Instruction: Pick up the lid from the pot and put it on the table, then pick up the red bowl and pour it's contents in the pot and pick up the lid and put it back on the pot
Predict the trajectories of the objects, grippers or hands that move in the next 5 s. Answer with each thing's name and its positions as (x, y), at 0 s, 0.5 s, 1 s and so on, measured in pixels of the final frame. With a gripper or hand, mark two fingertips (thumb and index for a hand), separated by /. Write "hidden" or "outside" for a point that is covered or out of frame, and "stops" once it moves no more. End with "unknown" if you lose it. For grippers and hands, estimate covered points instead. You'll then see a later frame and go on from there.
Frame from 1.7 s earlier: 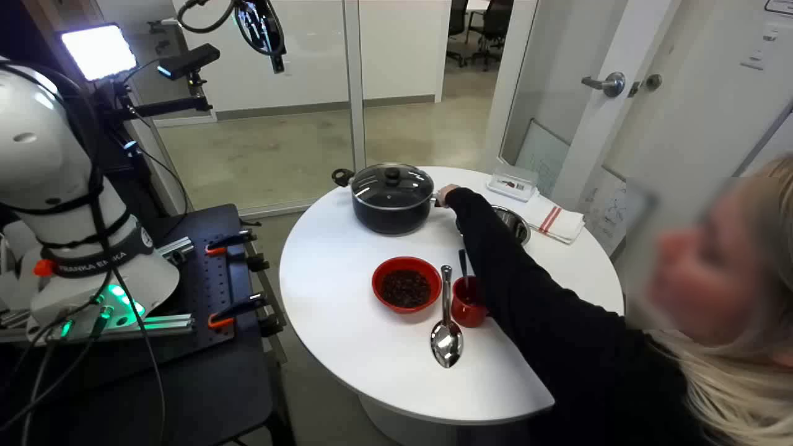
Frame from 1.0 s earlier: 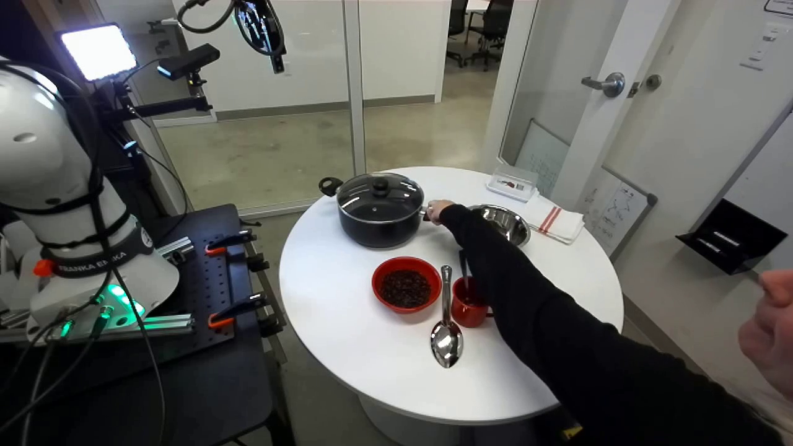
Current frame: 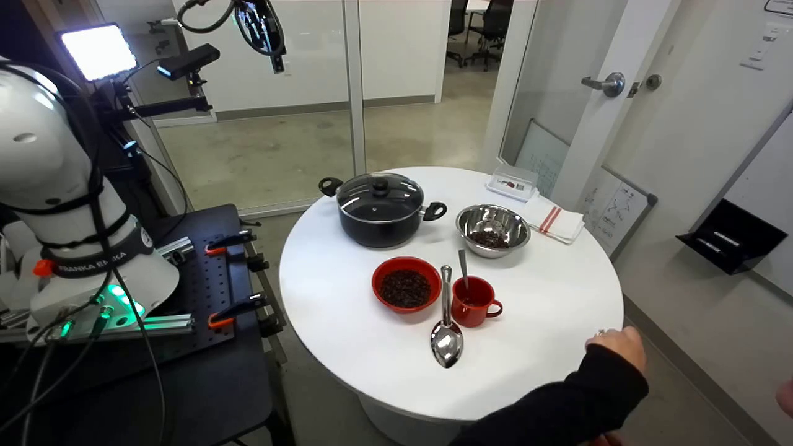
red bowl of beans: (406, 285) (406, 285) (406, 285) (406, 285) (406, 285) (406, 285) (406, 285) (406, 285) (393, 283) (376, 282) (373, 282)
large metal serving spoon: (446, 322) (446, 322) (446, 322) (460, 314) (500, 291) (530, 276) (538, 275) stops
red mug with utensil: (473, 302) (473, 302) (473, 302) (492, 297) (549, 282) (588, 271) stops
stainless steel bowl: (492, 230) (492, 230) (492, 230) (492, 230) (494, 230) (494, 229) (502, 222) (515, 212) stops
person's hand: (626, 330)/(611, 331) (601, 363)/(576, 348) (576, 396)/(542, 366) (567, 395)/(527, 358) (589, 328)/(551, 299) (573, 267)/(538, 250) (523, 231)/(488, 228) (516, 237)/(487, 233) (450, 283)/(437, 274) (403, 307)/(386, 297) outside

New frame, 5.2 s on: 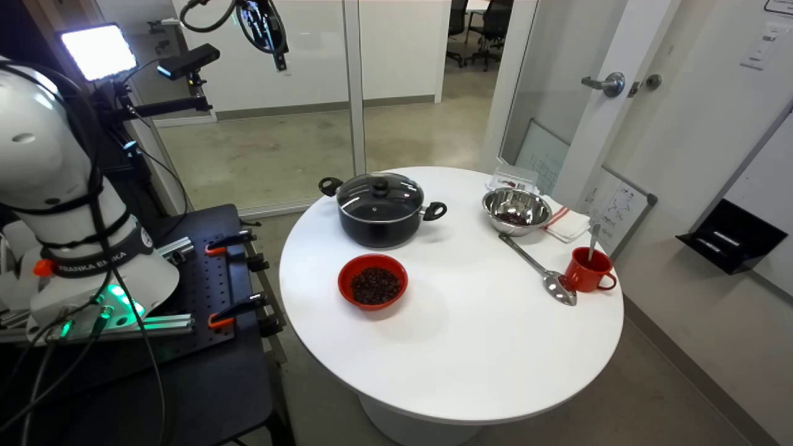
gripper: (283, 71)/(264, 49) (318, 68)/(298, 61) (364, 82)/(343, 72) (390, 119)/(370, 106) (388, 120)/(365, 112) (390, 121)/(367, 113) (399, 145)/(377, 135) (394, 166)/(374, 153) (394, 191)/(375, 174) (398, 185)/(377, 169) (389, 187)/(369, 171)

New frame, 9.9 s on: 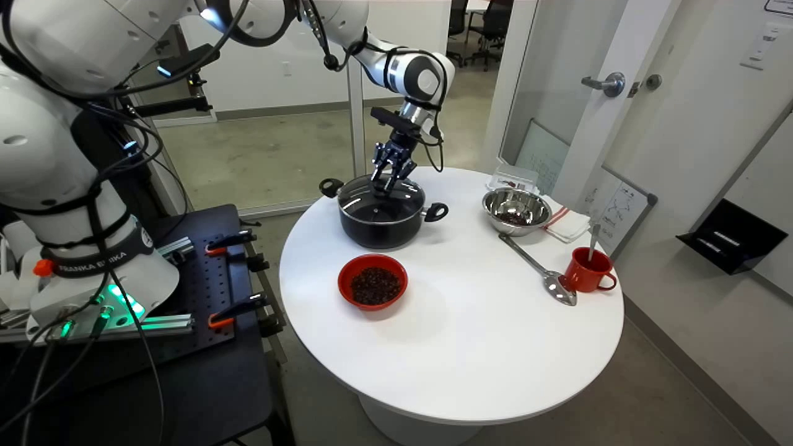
glass lid with black knob: (380, 197) (382, 194) (384, 190) (387, 187) (398, 185) (409, 190) (419, 200) (430, 212) (444, 224) (454, 228) (462, 235)
gripper: (387, 191)/(375, 184) (387, 190)/(376, 183) (390, 181)/(378, 174) (391, 176)/(380, 169) (402, 175)/(391, 168) (413, 180)/(404, 170) (420, 192)/(414, 181) (431, 205)/(426, 193) (441, 218)/(439, 204) (451, 221)/(450, 206) (458, 228)/(457, 213)

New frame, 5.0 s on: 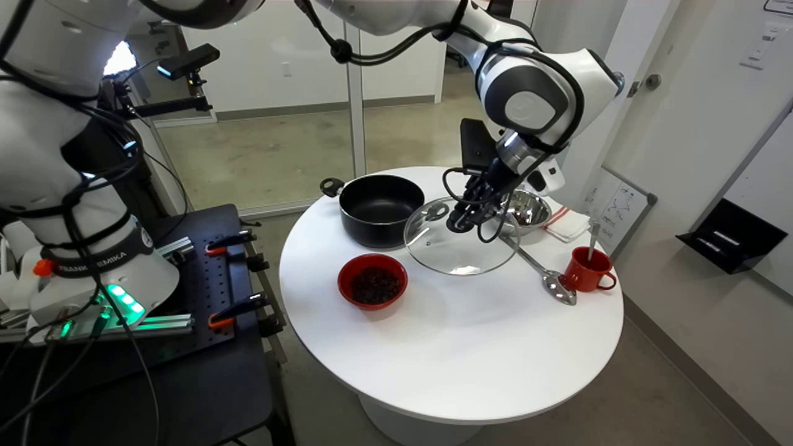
glass lid with black knob: (462, 235) (463, 241) (464, 246) (463, 252) (461, 260) (459, 265) (457, 268) (456, 269) (454, 270) stops
gripper: (458, 228)/(457, 213) (460, 238)/(459, 222) (462, 239)/(462, 223) (453, 255)/(453, 240) (456, 259)/(456, 244) (456, 262)/(456, 247) (455, 265)/(455, 250) (454, 265)/(453, 250) (451, 267)/(451, 252) stops

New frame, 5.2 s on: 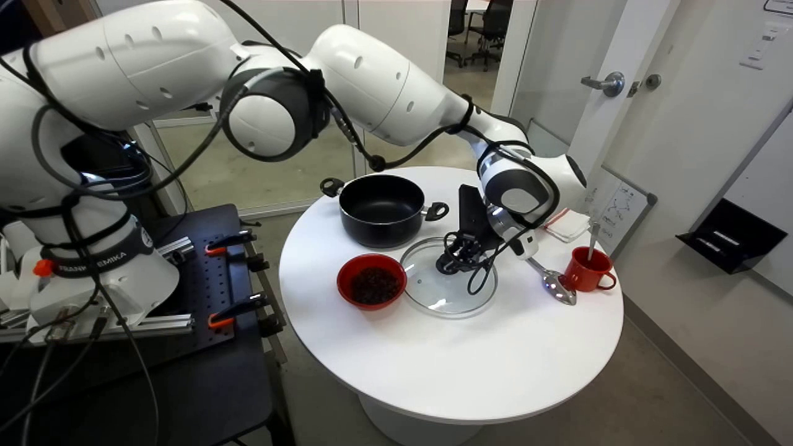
gripper: (446, 271)/(446, 256) (445, 273)/(445, 258) (443, 273)/(443, 259) (441, 274)/(441, 260) (443, 274)/(443, 250) (452, 261)/(451, 233) (463, 219)/(460, 194) (464, 204)/(461, 180) (460, 213)/(455, 188) (448, 215)/(441, 189) (448, 215)/(440, 189)

